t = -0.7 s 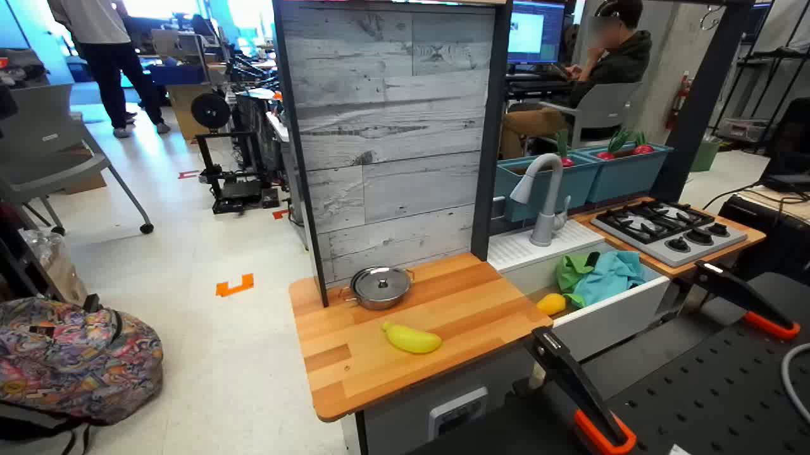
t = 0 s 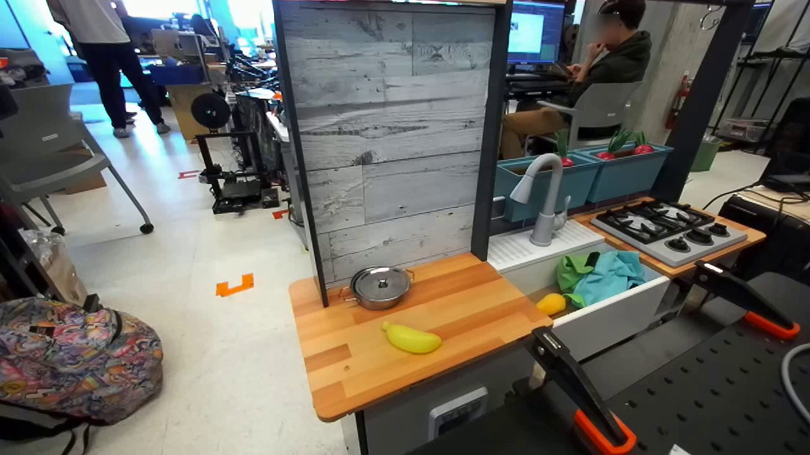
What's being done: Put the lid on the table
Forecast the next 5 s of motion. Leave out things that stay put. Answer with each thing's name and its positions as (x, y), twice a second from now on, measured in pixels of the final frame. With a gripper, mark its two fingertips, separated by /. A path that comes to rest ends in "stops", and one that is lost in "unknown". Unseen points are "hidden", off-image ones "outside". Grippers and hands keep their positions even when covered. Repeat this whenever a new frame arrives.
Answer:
gripper: outside outside outside (565, 104)/(511, 98) (476, 170)/(422, 172) (442, 208)/(391, 218) (437, 220)/(387, 231) (439, 225)/(389, 236) (426, 253)/(378, 266) (413, 267)/(366, 281) (409, 269)/(366, 283)

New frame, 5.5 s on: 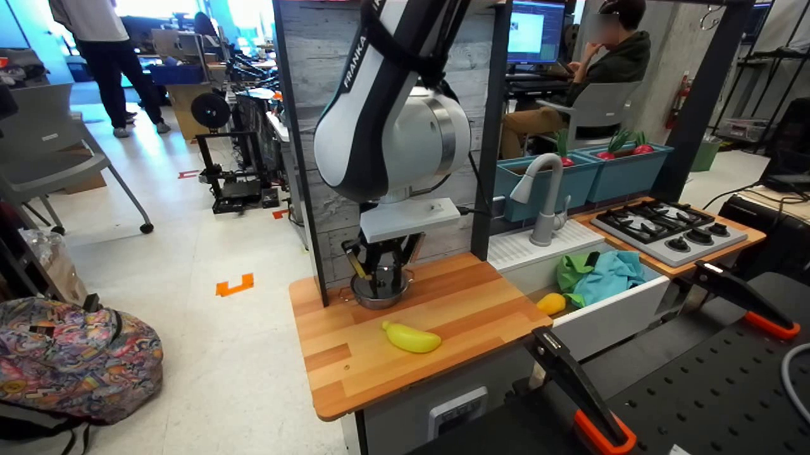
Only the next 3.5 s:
round metal pot lid: (382, 284) (382, 284) (382, 274) (433, 269) (455, 273) (464, 282) stops
gripper: (397, 280)/(375, 287) (389, 282)/(380, 285) (392, 274)/(382, 276) (436, 263)/(427, 265) (481, 287)/(473, 289) (476, 288)/(458, 292) (476, 284)/(439, 293) (469, 271)/(428, 282)

